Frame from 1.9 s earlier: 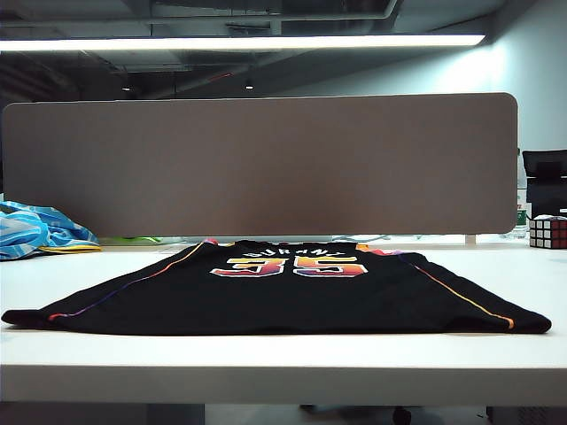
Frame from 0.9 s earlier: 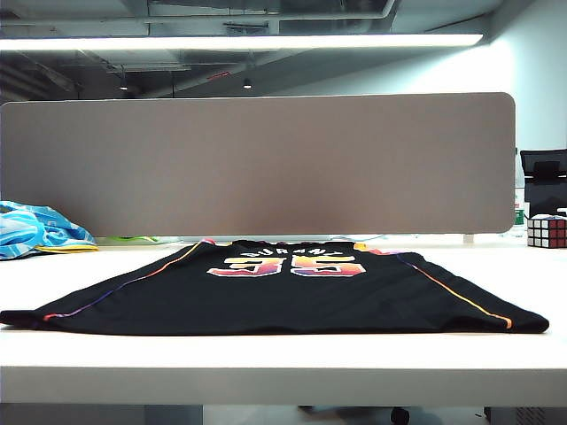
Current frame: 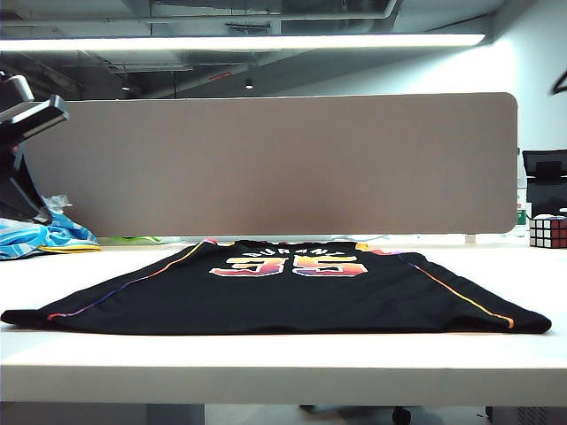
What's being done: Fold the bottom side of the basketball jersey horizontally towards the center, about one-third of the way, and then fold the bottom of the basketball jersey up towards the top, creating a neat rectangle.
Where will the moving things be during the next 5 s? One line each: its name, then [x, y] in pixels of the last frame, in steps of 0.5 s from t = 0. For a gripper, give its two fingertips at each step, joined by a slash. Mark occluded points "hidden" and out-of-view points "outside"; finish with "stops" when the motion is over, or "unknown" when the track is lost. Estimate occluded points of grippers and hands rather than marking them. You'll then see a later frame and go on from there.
black basketball jersey: [280, 290] [280, 290] [280, 290] [280, 290] [280, 290] [278, 290] [275, 291] [278, 304] [281, 279] [273, 266] [270, 267]
robot's left gripper: [48, 224]/[51, 222] outside outside/[19, 297] [10, 321]/[42, 296] [32, 318]/[65, 297] [48, 324]/[79, 303] [57, 322]/[61, 320] [10, 293]/[15, 290] outside [66, 151]/[70, 149] [112, 220]/[115, 219]
robot's right gripper: outside [538, 260]/[548, 266] [523, 273]/[557, 293] [520, 291]/outside [500, 293]/[551, 328] [471, 299]/[521, 333] [473, 321]/[485, 329] [529, 284]/[532, 287] outside [492, 127]/[495, 129] [442, 206]/[444, 207]

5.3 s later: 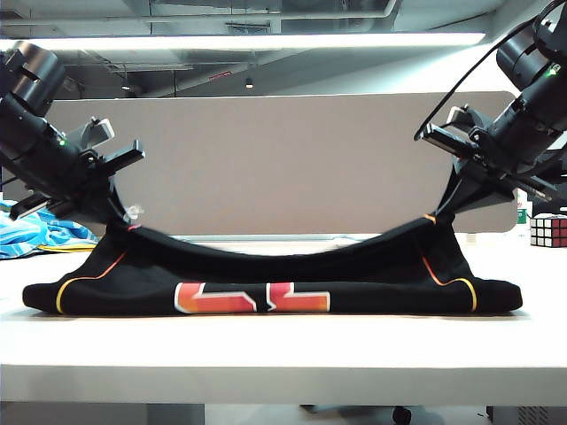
black basketball jersey: [273, 275] [275, 277] [276, 281] [276, 281] [276, 281] [275, 281] [272, 275] [276, 254] [283, 230] [267, 251] [264, 264]
robot's left gripper: [127, 227]/[130, 226] [111, 218]/[149, 201] [42, 286]/[95, 267] [41, 293]/[94, 277] [56, 309]/[106, 289] [79, 310]/[95, 303] [60, 311]/[64, 309] [17, 196]/[21, 193] [101, 152]/[104, 150] [133, 185]/[137, 184] [86, 162]/[120, 154]
robot's right gripper: [438, 215]/[440, 216] [445, 193]/[501, 212] [486, 232]/[543, 264] [483, 269]/[542, 308] [443, 268]/[497, 310] [453, 294]/[474, 310] [472, 283]/[477, 286] [515, 181]/[520, 185] [466, 139]/[470, 142] [410, 165]/[415, 169] [409, 120]/[430, 137]

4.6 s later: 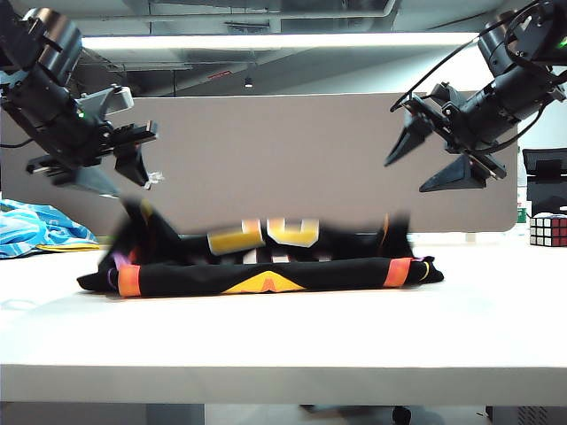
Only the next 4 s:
robot's left gripper: [129, 192]/[146, 188] [90, 140]/[114, 133] [64, 55]/[67, 54] outside outside outside outside outside outside
robot's right gripper: [390, 167]/[418, 185] [415, 110]/[427, 121] [460, 37]/[461, 38] outside outside outside outside outside outside

